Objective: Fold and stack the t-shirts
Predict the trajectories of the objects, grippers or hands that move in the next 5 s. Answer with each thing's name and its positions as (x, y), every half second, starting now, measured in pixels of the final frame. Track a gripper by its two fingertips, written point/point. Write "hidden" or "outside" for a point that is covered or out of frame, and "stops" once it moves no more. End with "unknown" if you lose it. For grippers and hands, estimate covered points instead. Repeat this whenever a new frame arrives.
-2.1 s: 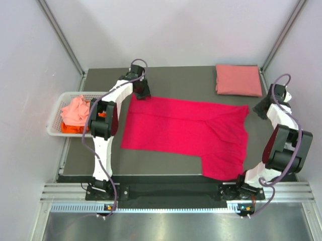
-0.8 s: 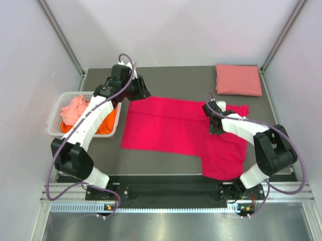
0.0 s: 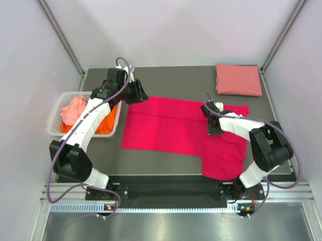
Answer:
robot's left gripper: (143, 100)/(149, 99) (143, 100)/(149, 99) (143, 100)/(149, 99) (143, 100)/(149, 99) (143, 100)/(148, 99) (143, 100)/(148, 99) (143, 100)/(148, 99) (150, 112)/(156, 110) (174, 124)/(179, 123) (201, 124)/(205, 125) (204, 128)/(208, 129)
robot's right gripper: (215, 133)/(215, 133) (220, 130)/(220, 130) (221, 129)/(223, 129) (219, 127)/(221, 127) (219, 128)/(220, 128) (219, 128)/(219, 128) (218, 125)/(218, 125) (212, 128)/(212, 128) (214, 123)/(217, 124) (237, 132)/(241, 136) (238, 141)/(241, 145)

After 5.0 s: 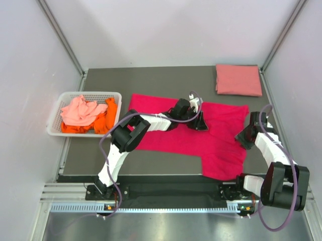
robot's left gripper: (204, 128)/(208, 129) (207, 129)/(209, 130) (210, 129)/(210, 129) (208, 131)/(208, 131) (204, 132)/(204, 132) (199, 135)/(199, 135) stops

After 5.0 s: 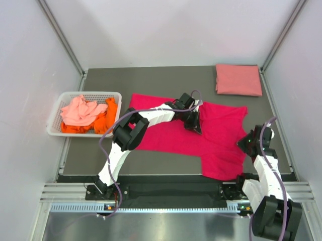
robot's left gripper: (201, 134)/(201, 134) (202, 134)/(202, 134) (202, 133)/(202, 133) (202, 133)/(202, 133) (202, 133)/(202, 133) (203, 129)/(203, 129) (199, 129)/(199, 129) (197, 125)/(197, 125) (195, 127)/(195, 127) (192, 130)/(193, 130) (186, 119)/(189, 120)
robot's right gripper: (238, 143)/(238, 143) (236, 144)/(237, 146) (234, 145)/(235, 146) (233, 145)/(234, 146) (235, 144)/(235, 144) (237, 139)/(237, 139) (229, 140)/(229, 140) (227, 140)/(227, 140) (224, 142)/(224, 142) (224, 146)/(225, 147) (234, 119)/(240, 125)

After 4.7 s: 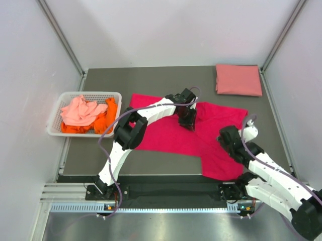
robot's left gripper: (191, 130)/(194, 130) (173, 109)/(176, 109) (158, 106)/(161, 105) (156, 105)/(159, 105) (155, 104)/(158, 103) (154, 100)/(157, 99) (161, 107)/(164, 106) (190, 122)/(194, 122) (165, 132)/(170, 133) (145, 139)/(152, 140) (133, 138)/(139, 134)
robot's right gripper: (221, 136)/(227, 143) (240, 115)/(246, 119) (244, 116)/(249, 120) (244, 112)/(246, 114) (248, 106)/(248, 106) (247, 102)/(248, 102) (250, 100)/(251, 101) (239, 124)/(240, 125) (242, 124)/(245, 128) (242, 152)/(246, 156) (246, 148)/(250, 152)

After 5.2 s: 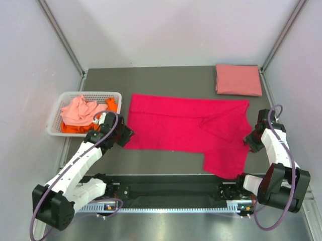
robot's left gripper: (130, 139)/(134, 133) (125, 149)/(127, 143) (125, 152)/(127, 146) (128, 147)/(128, 147) (131, 148)/(131, 148) (128, 144)/(128, 144) (126, 150)/(128, 144) (126, 152)/(128, 146) (127, 148)/(127, 148) (127, 142)/(127, 142) (128, 133)/(128, 133)
robot's right gripper: (247, 146)/(251, 150) (246, 144)/(250, 148) (246, 143)/(250, 147) (246, 146)/(249, 150) (247, 152)/(251, 158) (244, 156)/(246, 159) (246, 156)/(246, 156) (246, 155)/(246, 155) (246, 154)/(246, 154) (246, 150)/(246, 150) (246, 143)/(246, 143)

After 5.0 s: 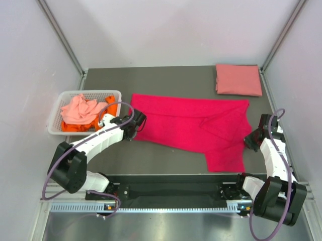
crimson t-shirt: (195, 129) (195, 124) (194, 120) (193, 118) (193, 118) (193, 117) stops
robot's left gripper: (128, 133)/(128, 133) (129, 124)/(129, 124) (130, 118)/(130, 118) (129, 117)/(129, 117) stops
robot's right gripper: (246, 144)/(246, 144) (248, 135)/(248, 135) (248, 127)/(248, 127) (249, 121)/(249, 121) (246, 119)/(246, 119) (247, 120)/(247, 120) (248, 121)/(248, 121) (247, 123)/(250, 126) (240, 142)/(243, 145) (242, 141)/(242, 141) (248, 133)/(248, 133)

